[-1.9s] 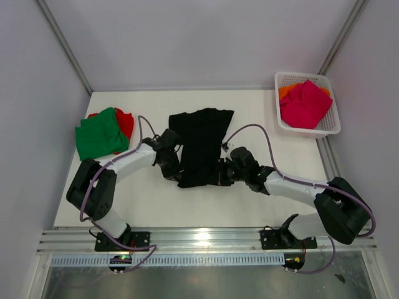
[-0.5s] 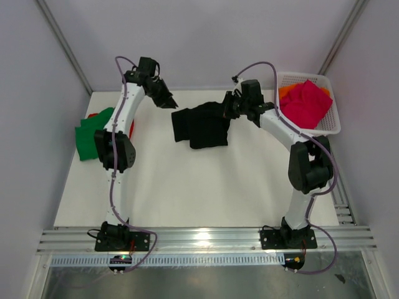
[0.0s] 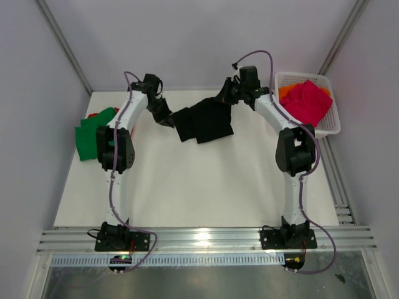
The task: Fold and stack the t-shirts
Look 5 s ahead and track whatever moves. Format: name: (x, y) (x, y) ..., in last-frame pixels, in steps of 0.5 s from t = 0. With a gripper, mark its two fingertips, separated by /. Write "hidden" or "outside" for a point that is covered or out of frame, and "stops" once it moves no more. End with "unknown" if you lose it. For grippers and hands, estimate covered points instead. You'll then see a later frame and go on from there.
black t-shirt: (205, 120) (209, 112) (209, 112) (208, 113) (208, 113) (208, 113) (208, 113) (208, 114) (209, 119) (210, 133) (212, 147)
robot's left gripper: (175, 127)/(176, 126) (176, 157)/(177, 157) (194, 173)/(195, 173) (198, 176)/(199, 176) (197, 173)/(200, 172) (169, 113)/(179, 111) (163, 120)/(173, 117) (167, 140)/(177, 137) (160, 140)/(170, 137) (159, 139)/(169, 136) (161, 143)/(171, 141)
robot's right gripper: (215, 100)/(216, 100) (221, 88)/(221, 88) (218, 98)/(225, 102) (221, 101)/(228, 104) (222, 112)/(230, 114) (223, 117)/(231, 119) (222, 111)/(229, 113) (217, 105)/(222, 108) (216, 121)/(222, 124) (218, 150)/(224, 152) (209, 167)/(216, 168)

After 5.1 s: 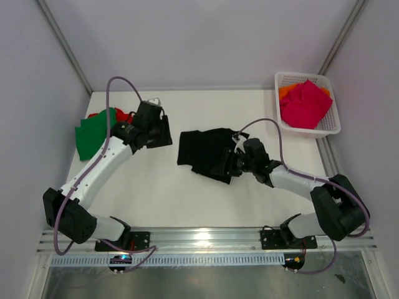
robot's left gripper: (161, 143)/(172, 141) (170, 156)/(179, 155) (179, 161)/(187, 159) (177, 160)/(185, 158) (175, 159)/(183, 157) (180, 158)/(181, 158) (181, 154)/(181, 154) (182, 140)/(182, 140) (185, 141)/(185, 141) (184, 145)/(184, 145) (185, 146)/(185, 146)
robot's right gripper: (212, 171)/(219, 172) (214, 169)/(221, 170) (215, 166)/(223, 166) (217, 167)/(225, 167) (217, 167)/(225, 167) (217, 167)/(225, 167) (217, 166)/(224, 167) (215, 167)/(223, 168) (213, 167)/(220, 168) (208, 167)/(216, 168) (205, 164)/(212, 165)

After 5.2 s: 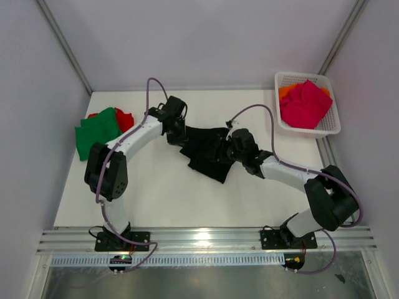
robot's left gripper: (185, 146)/(185, 146) (182, 146)/(182, 146) (185, 139)/(186, 139) (185, 147)/(186, 147) (194, 147)/(195, 147) (213, 146)/(213, 146) (215, 153)/(215, 153) (217, 161)/(217, 161) (208, 160)/(216, 161) (196, 157)/(211, 161) (198, 155)/(213, 160)
robot's right gripper: (206, 155)/(214, 155) (216, 149)/(226, 150) (219, 150)/(229, 152) (220, 153)/(230, 155) (220, 154)/(230, 156) (220, 154)/(229, 156) (217, 152)/(227, 154) (219, 153)/(228, 155) (219, 153)/(228, 155) (216, 151)/(225, 153) (214, 151)/(224, 153)

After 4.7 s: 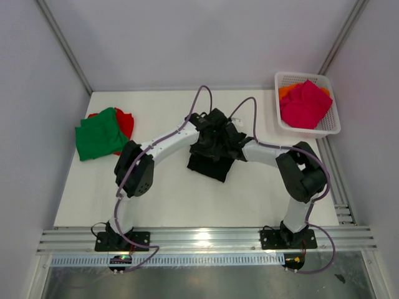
black t-shirt: (216, 154) (214, 154) (212, 153) (212, 154) (212, 154) (212, 154) (212, 155) (213, 155) (211, 157) (209, 157) (207, 158)
robot's left gripper: (201, 157)/(216, 162) (191, 146)/(207, 151) (160, 133)/(178, 134) (152, 147)/(168, 146) (164, 151)/(179, 149) (168, 151)/(182, 148) (173, 150)/(188, 147) (178, 150)/(192, 146) (181, 145)/(195, 142) stops
robot's right gripper: (215, 151)/(224, 153) (214, 152)/(223, 153) (214, 154)/(223, 155) (216, 147)/(225, 148) (217, 148)/(226, 148) (216, 151)/(225, 151) (213, 157)/(222, 157) (210, 160)/(219, 160) (205, 165)/(214, 164) (203, 165)/(212, 165) (198, 165)/(207, 165)

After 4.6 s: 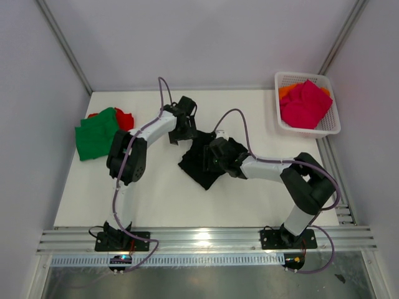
robot's left gripper: (179, 144)/(193, 141) (181, 142)/(196, 139) (180, 135)/(195, 132) (157, 121)/(175, 116) (150, 163)/(166, 156) (157, 177)/(170, 168) (176, 176)/(188, 168) (183, 176)/(196, 167) (188, 174)/(201, 166) (189, 178)/(202, 170) (188, 181)/(201, 173)
robot's right gripper: (202, 165)/(211, 165) (197, 165)/(207, 165) (195, 165)/(204, 164) (199, 158)/(209, 157) (194, 142)/(205, 141) (189, 142)/(199, 140) (189, 140)/(199, 138) (192, 141)/(202, 139) (197, 141)/(208, 139) (199, 143)/(209, 141) (200, 144)/(210, 142)

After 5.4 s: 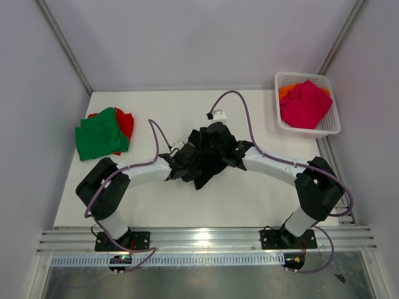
black t-shirt: (206, 158) (206, 151) (181, 141) (165, 133) (150, 127) (134, 122) (122, 121) (111, 123) (108, 130) (103, 124) (109, 136)
robot's left gripper: (195, 176)/(199, 174) (192, 162)/(194, 162) (162, 148)/(165, 147) (148, 128)/(150, 127) (136, 130)/(138, 130) (121, 118)/(123, 118) (106, 119)/(109, 118) (92, 121)/(95, 120) (85, 138)/(87, 137) (80, 126)/(82, 124) (85, 153)/(88, 152)
robot's right gripper: (201, 144)/(211, 142) (204, 144)/(215, 143) (206, 144)/(217, 143) (212, 144)/(223, 143) (213, 144)/(223, 143) (212, 144)/(222, 144) stops

